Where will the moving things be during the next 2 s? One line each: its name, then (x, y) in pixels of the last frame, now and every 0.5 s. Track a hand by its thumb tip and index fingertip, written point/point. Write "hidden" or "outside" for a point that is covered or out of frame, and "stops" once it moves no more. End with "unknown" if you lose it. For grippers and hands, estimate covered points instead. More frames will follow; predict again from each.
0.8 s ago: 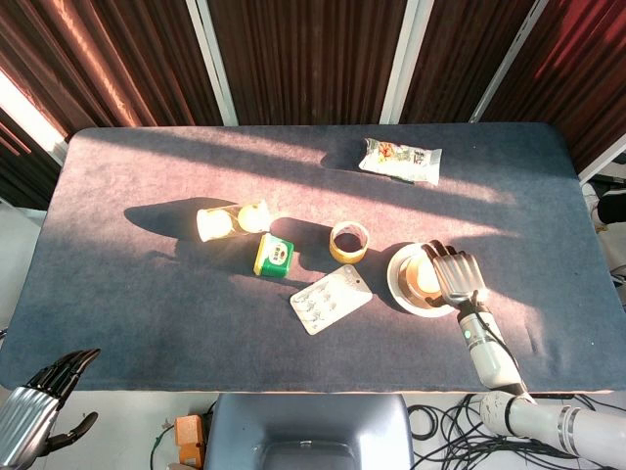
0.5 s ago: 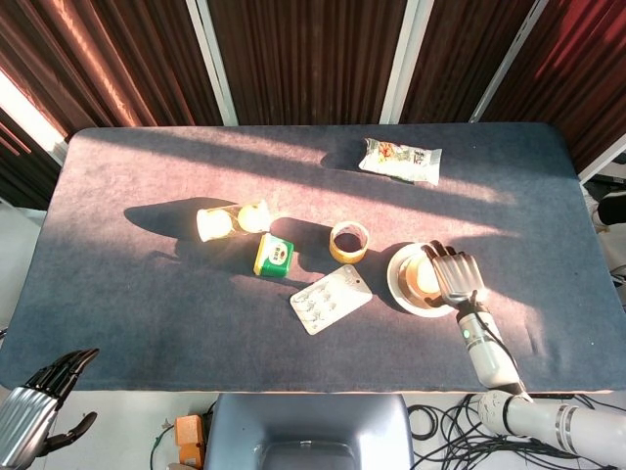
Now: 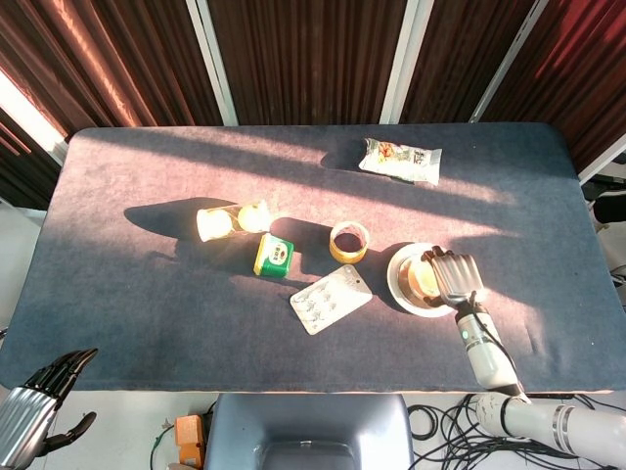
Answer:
small white cup: (434, 277) (428, 279) (416, 291) (384, 336) (387, 341)
right robot hand: (424, 299)/(423, 258) (420, 295)/(421, 263) (409, 304)/(411, 278) (378, 349)/(375, 319) (385, 357)/(375, 322)

